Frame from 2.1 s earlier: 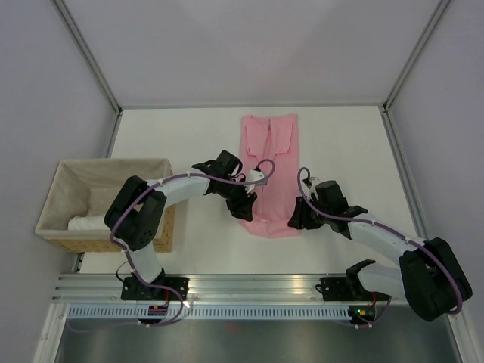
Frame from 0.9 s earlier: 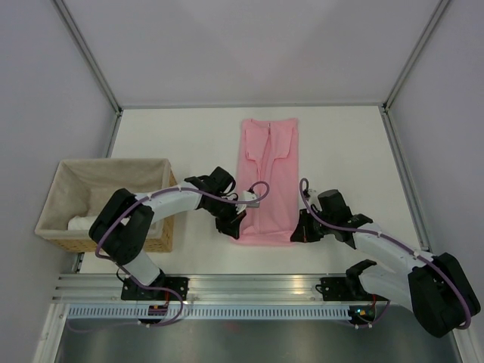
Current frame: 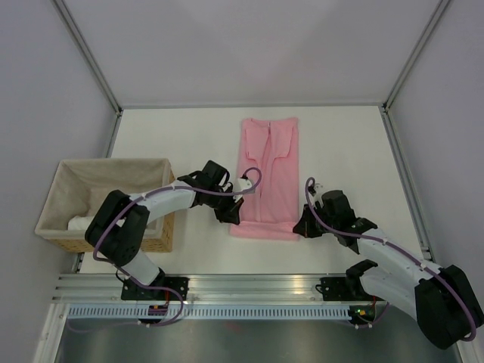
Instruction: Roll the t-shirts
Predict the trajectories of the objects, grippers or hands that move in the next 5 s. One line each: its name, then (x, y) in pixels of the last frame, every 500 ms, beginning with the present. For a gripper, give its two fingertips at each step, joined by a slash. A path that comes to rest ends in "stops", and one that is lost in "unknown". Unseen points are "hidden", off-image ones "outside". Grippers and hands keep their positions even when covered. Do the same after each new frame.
robot's left gripper: (239, 222)/(239, 222) (240, 219)/(240, 219) (240, 216)/(241, 219) (238, 198)/(243, 206) (241, 227)/(240, 239) (243, 227)/(242, 238) (244, 229)/(243, 239) (244, 229)/(244, 229) (237, 231)/(237, 231) (235, 227)/(235, 227) (235, 220)/(236, 222)
robot's right gripper: (293, 230)/(293, 230) (296, 229)/(296, 229) (294, 227)/(299, 227) (295, 205)/(302, 204) (292, 233)/(294, 223) (294, 241)/(294, 230) (291, 236)/(292, 227) (292, 234)/(292, 234) (290, 240)/(290, 240) (289, 235)/(289, 235) (290, 228)/(290, 228)

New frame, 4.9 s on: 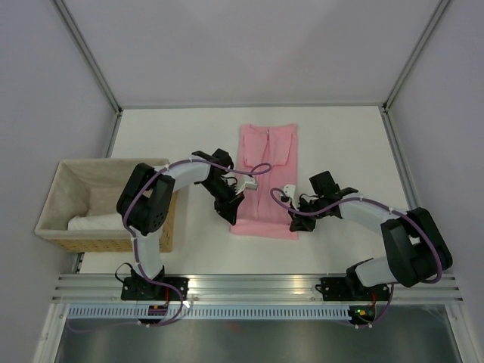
robot's left gripper: (235, 222)/(235, 223) (235, 217)/(235, 217) (235, 216)/(235, 216) (235, 214)/(235, 214) (235, 213)/(236, 214) (237, 189)/(238, 200) (239, 212)/(236, 231) (241, 216)/(241, 221) (238, 212)/(238, 212) (238, 220)/(238, 220) (236, 219)/(236, 219)
robot's right gripper: (290, 229)/(290, 229) (291, 220)/(293, 215) (290, 205)/(296, 202) (294, 219)/(301, 219) (295, 221)/(295, 221) (295, 218)/(295, 218) (296, 217)/(296, 217) (296, 219)/(297, 219) (294, 185)/(301, 180) (290, 232)/(291, 219) (288, 226)/(288, 225)

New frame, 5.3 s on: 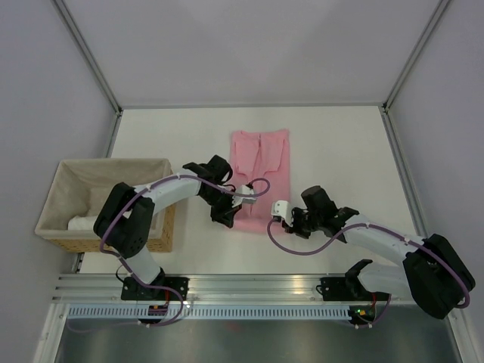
robot's left gripper: (232, 226)/(232, 226) (225, 228)/(225, 230) (227, 225)/(227, 225) (225, 220)/(225, 222) (224, 215)/(225, 220) (224, 216)/(224, 216) (221, 212)/(221, 212) (221, 207)/(221, 207) (221, 207)/(221, 207) (219, 201)/(221, 204) (212, 180)/(216, 189)
robot's right gripper: (285, 231)/(285, 231) (280, 225)/(280, 225) (278, 222)/(278, 222) (284, 224)/(285, 220) (285, 213)/(289, 209) (280, 226)/(287, 224) (277, 219)/(279, 219) (279, 218)/(280, 218) (271, 211)/(280, 210) (273, 217)/(273, 217) (273, 216)/(273, 216)

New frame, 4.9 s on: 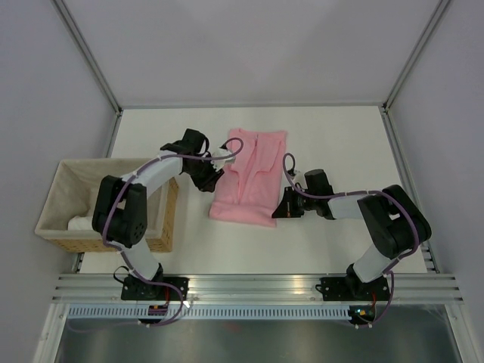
pink t-shirt: (250, 179) (250, 178) (250, 178) (251, 178) (250, 179) (248, 184) (247, 192) (248, 195) (248, 193) stops
robot's left gripper: (212, 185)/(214, 191) (217, 211)/(216, 231) (219, 203)/(219, 218) (219, 213)/(219, 213) (220, 215)/(220, 215) (218, 216)/(218, 216) (214, 228)/(214, 231) (217, 224)/(217, 229) (217, 224)/(217, 224) (216, 217)/(217, 219) (216, 217)/(217, 219)
robot's right gripper: (273, 216)/(273, 216) (273, 216)/(273, 216) (274, 215)/(274, 215) (275, 203)/(281, 199) (264, 225)/(269, 212) (265, 219)/(265, 219) (265, 234)/(265, 234) (270, 233)/(270, 233) (269, 232)/(269, 232) (269, 225)/(272, 223) (276, 221)/(279, 220)

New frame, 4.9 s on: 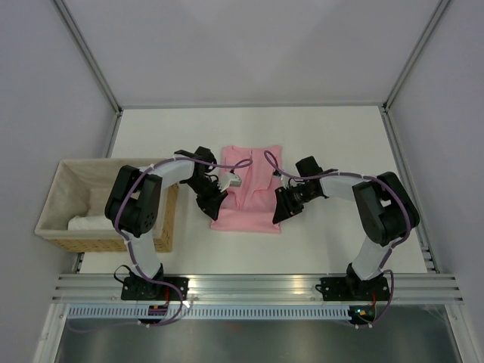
pink t-shirt: (249, 191) (249, 189) (248, 188) (249, 187) (248, 186) (247, 186) (245, 191) (245, 201) (246, 203) (249, 201) (252, 200)
robot's left gripper: (216, 217)/(217, 219) (215, 206)/(217, 213) (218, 202)/(219, 219) (218, 213)/(216, 230) (219, 219)/(219, 219) (218, 214)/(218, 214) (217, 217)/(217, 217) (213, 230)/(213, 233) (216, 227)/(216, 227) (220, 217)/(220, 217) (220, 215)/(221, 215)
robot's right gripper: (274, 222)/(277, 220) (276, 220)/(278, 220) (276, 218)/(277, 218) (275, 218)/(277, 217) (278, 211)/(282, 210) (269, 231)/(272, 219) (269, 221)/(270, 221) (271, 235)/(271, 235) (274, 232)/(274, 232) (277, 225)/(281, 221) (275, 222)/(279, 220)

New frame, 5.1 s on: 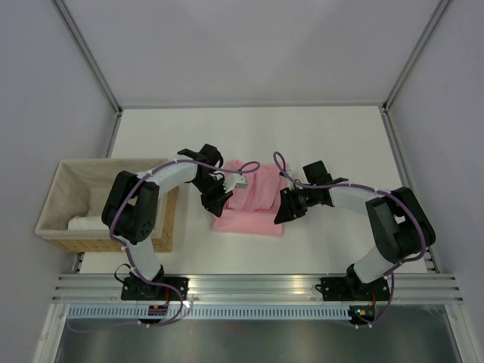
pink t-shirt: (252, 200) (253, 199) (253, 196) (254, 195) (255, 192) (254, 192) (250, 195) (246, 201) (245, 208) (243, 206) (243, 204)
robot's left gripper: (220, 215)/(221, 216) (215, 203)/(216, 207) (222, 200)/(220, 218) (222, 207)/(219, 226) (224, 211)/(224, 211) (223, 212)/(223, 212) (222, 216)/(222, 216) (214, 230)/(214, 230) (214, 220)/(213, 226) (214, 217)/(214, 217) (213, 215)/(213, 215)
robot's right gripper: (275, 221)/(278, 220) (277, 220)/(277, 220) (277, 219)/(277, 219) (276, 219)/(276, 219) (278, 209)/(283, 208) (274, 226)/(278, 211) (273, 232)/(276, 219) (272, 234)/(272, 234) (272, 233)/(272, 233) (272, 226)/(276, 220) (267, 219)/(272, 214)

